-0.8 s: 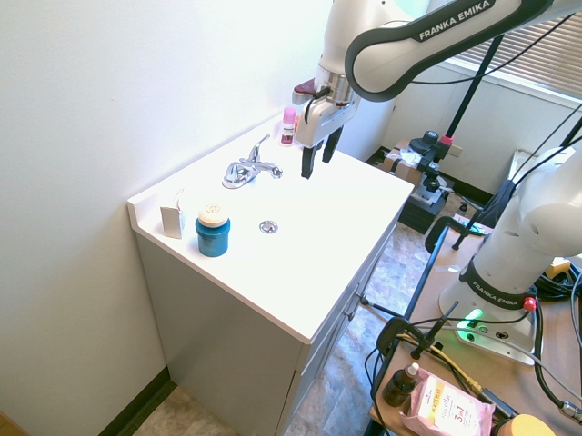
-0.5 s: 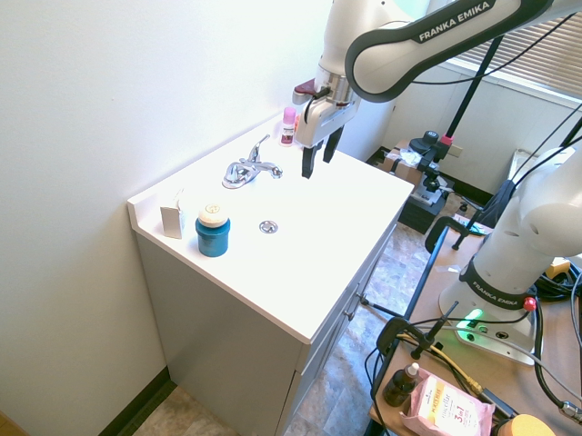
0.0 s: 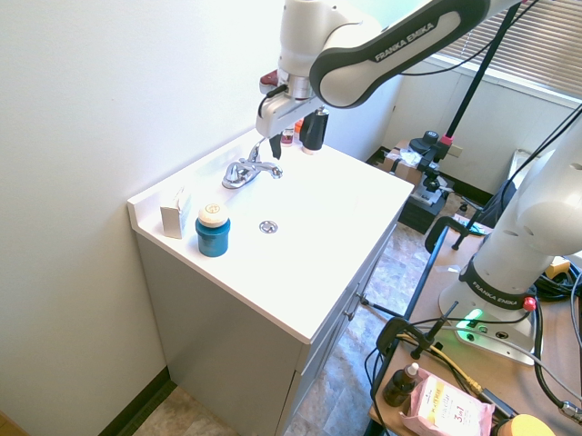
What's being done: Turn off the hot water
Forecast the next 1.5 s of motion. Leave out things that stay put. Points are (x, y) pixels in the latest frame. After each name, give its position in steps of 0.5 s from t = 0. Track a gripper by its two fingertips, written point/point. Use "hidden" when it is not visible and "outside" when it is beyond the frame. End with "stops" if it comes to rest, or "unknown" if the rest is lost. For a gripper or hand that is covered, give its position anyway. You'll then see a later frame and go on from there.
robot gripper: (277, 159)/(302, 142) (260, 165)/(285, 148) (250, 172)/(276, 154) (232, 172)/(256, 154)

